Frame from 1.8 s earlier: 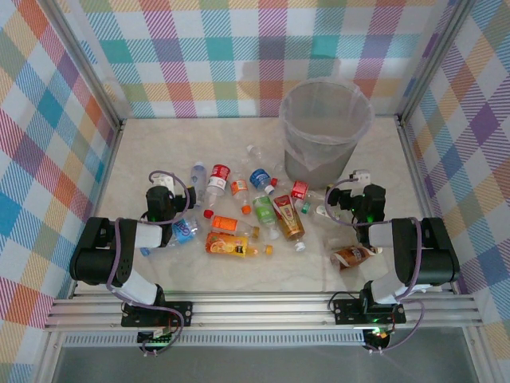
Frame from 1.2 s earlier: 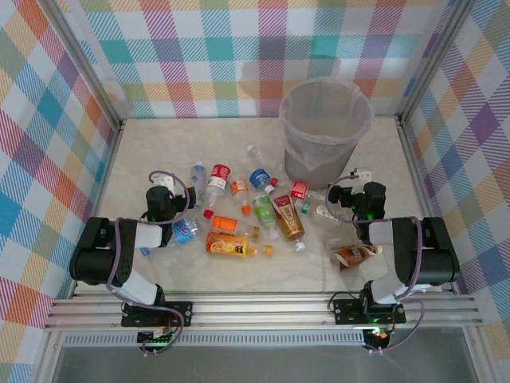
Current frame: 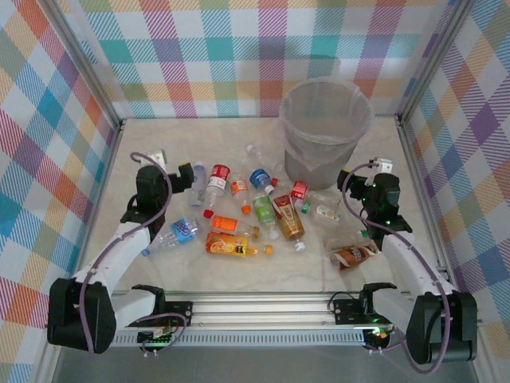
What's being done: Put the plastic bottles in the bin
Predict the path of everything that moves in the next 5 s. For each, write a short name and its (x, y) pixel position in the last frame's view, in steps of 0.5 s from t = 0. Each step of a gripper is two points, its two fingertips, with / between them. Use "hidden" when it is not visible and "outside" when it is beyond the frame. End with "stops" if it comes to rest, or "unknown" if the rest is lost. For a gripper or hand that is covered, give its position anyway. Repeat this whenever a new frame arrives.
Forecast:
red and gold label tea bottle: (288, 219) (288, 219) (288, 219) (288, 219) (288, 219) (289, 219) (291, 216) (292, 198) (291, 161) (290, 123) (304, 98)
robot's left gripper: (156, 171)/(185, 165) (192, 148)/(217, 150) (229, 148)/(245, 165) (236, 163)/(248, 187) (259, 185)/(266, 211) (259, 185)/(266, 211) (258, 183)/(265, 210) (249, 169)/(260, 200) (235, 170)/(251, 199) (232, 166)/(251, 192) (225, 162)/(245, 188)
robot's right gripper: (346, 171)/(374, 176) (321, 202)/(349, 205) (299, 217)/(324, 216) (289, 234)/(311, 230) (284, 233)/(305, 229) (282, 234)/(302, 229) (286, 233)/(303, 230) (284, 215)/(300, 211) (274, 177)/(291, 171) (277, 140)/(296, 134) (297, 112)/(317, 108)

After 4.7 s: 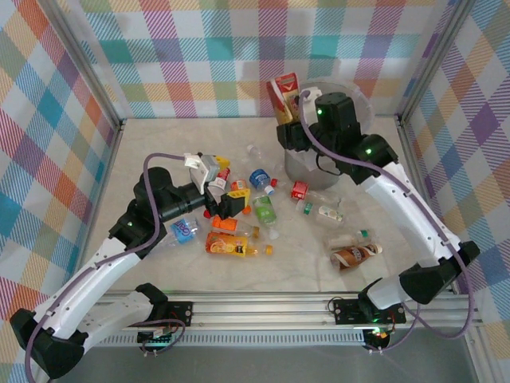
red and gold label tea bottle: (289, 111) (311, 96) (326, 97) (322, 109) (321, 116) (319, 124) (318, 128) hidden hidden hidden hidden
robot's left gripper: (230, 164)/(249, 190) (225, 162)/(245, 188) (230, 167)/(249, 192) (232, 168)/(251, 195) (235, 168)/(252, 195) (235, 168)/(253, 195) (236, 169)/(253, 196) (236, 170)/(253, 197) (236, 170)/(253, 197) (236, 171)/(253, 198) (233, 173)/(249, 203)
robot's right gripper: (283, 128)/(302, 122) (302, 112)/(321, 109) (319, 114)/(337, 114) (316, 126)/(333, 126) (316, 132)/(333, 133) (314, 139)/(330, 140) (312, 143)/(329, 145) (310, 142)/(330, 144) (312, 132)/(332, 134) (315, 122)/(337, 123) (289, 161)/(310, 156)

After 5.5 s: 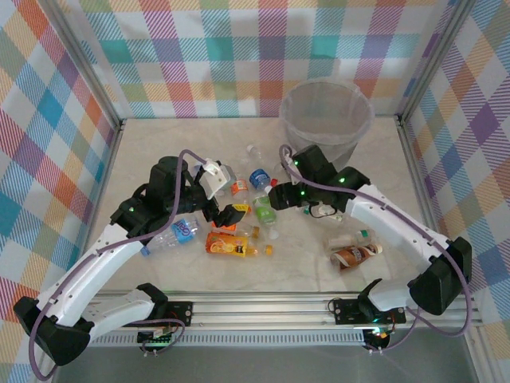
green label bottle: (266, 215) (266, 215) (266, 215) (268, 214) (271, 213) (266, 198) (275, 162) (299, 124) (319, 109) (324, 113) (328, 118)
robot's left gripper: (231, 176)/(247, 206) (231, 177)/(247, 205) (234, 178)/(249, 206) (235, 178)/(250, 206) (235, 178)/(250, 207) (233, 171)/(251, 198) (233, 166)/(252, 192) (233, 167)/(251, 193) (237, 170)/(254, 195) (239, 173)/(255, 199) (240, 175)/(256, 201)
robot's right gripper: (273, 199)/(293, 194) (260, 212)/(279, 208) (257, 219)/(277, 215) (258, 216)/(277, 212) (261, 215)/(276, 211) (258, 200)/(273, 196) (264, 166)/(280, 162) (292, 125)/(310, 123) (315, 102)/(333, 102) (322, 107)/(338, 108) (319, 123)/(334, 125)

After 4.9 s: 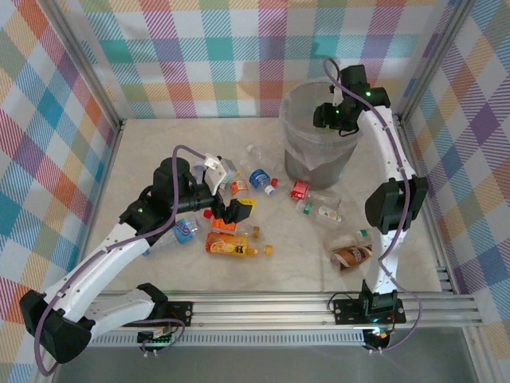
robot's left gripper: (240, 175)/(255, 201) (240, 175)/(256, 202) (242, 177)/(256, 204) (242, 178)/(256, 205) (238, 174)/(254, 202) (239, 173)/(254, 202) (254, 183)/(264, 215) (261, 201)/(266, 233) (262, 208)/(265, 239) stops
robot's right gripper: (319, 122)/(335, 124) (320, 135)/(335, 137) (319, 142)/(336, 144) (318, 141)/(338, 144) (319, 129)/(339, 131) (331, 118)/(353, 120) (347, 167)/(371, 171) (357, 215)/(377, 226) (362, 241)/(377, 255) (350, 250)/(363, 266) (348, 250)/(359, 266)

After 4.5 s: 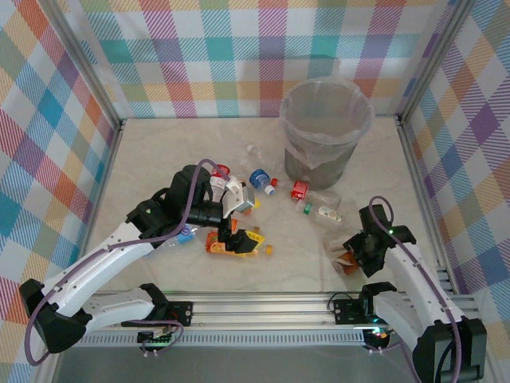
brown coffee bottle: (355, 259) (362, 255) (368, 252) (369, 203) (369, 143) (362, 94) (332, 96) (326, 110) (325, 119) hidden hidden
robot's left gripper: (259, 207)/(264, 239) (258, 207)/(263, 239) (257, 207)/(263, 239) (253, 198)/(263, 229) (258, 178)/(270, 209) (247, 158)/(268, 184) (237, 154)/(261, 177) (234, 157)/(260, 176) (234, 160)/(260, 179) (237, 163)/(261, 184) (232, 164)/(256, 189)
robot's right gripper: (350, 250)/(363, 266) (348, 250)/(359, 266) (359, 247)/(370, 261) (372, 214)/(385, 226) (380, 148)/(396, 156) (349, 102)/(366, 102) (324, 104)/(338, 101) (319, 122)/(332, 118) (319, 136)/(332, 133) (316, 138)/(334, 136) (314, 134)/(333, 134)

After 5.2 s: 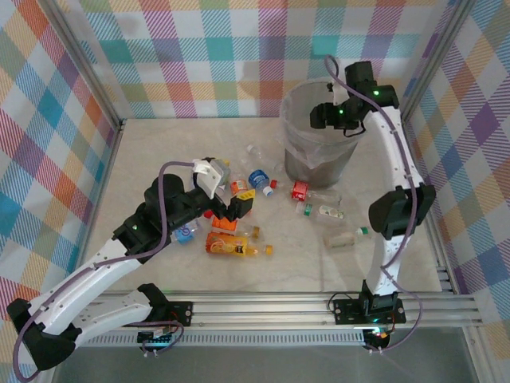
yellow-orange juice bottle: (236, 246) (236, 246) (236, 246) (236, 246) (236, 246) (235, 247) (233, 249) (233, 248) (238, 245) (252, 208) (269, 158)
clear bottle with orange label and gold cap: (233, 227) (233, 227) (233, 227) (233, 227) (233, 227) (234, 225) (237, 223) (235, 225) (234, 227) (232, 233) (231, 240)
robot's left gripper: (229, 165)/(253, 190) (226, 181)/(247, 209) (227, 187)/(246, 216) (226, 191)/(244, 221) (199, 212)/(218, 241) (184, 222)/(204, 250) (185, 223)/(206, 249) (191, 219)/(212, 245) (195, 209)/(216, 235) (219, 189)/(240, 215) (237, 164)/(260, 187)
robot's right gripper: (314, 123)/(334, 123) (301, 132)/(318, 130) (275, 199)/(289, 191) (261, 228)/(274, 219) (247, 250)/(260, 237) (237, 254)/(249, 237) (239, 262)/(251, 243) (239, 263)/(247, 248) (243, 259)/(253, 248) (251, 226)/(263, 219) (266, 178)/(279, 173)

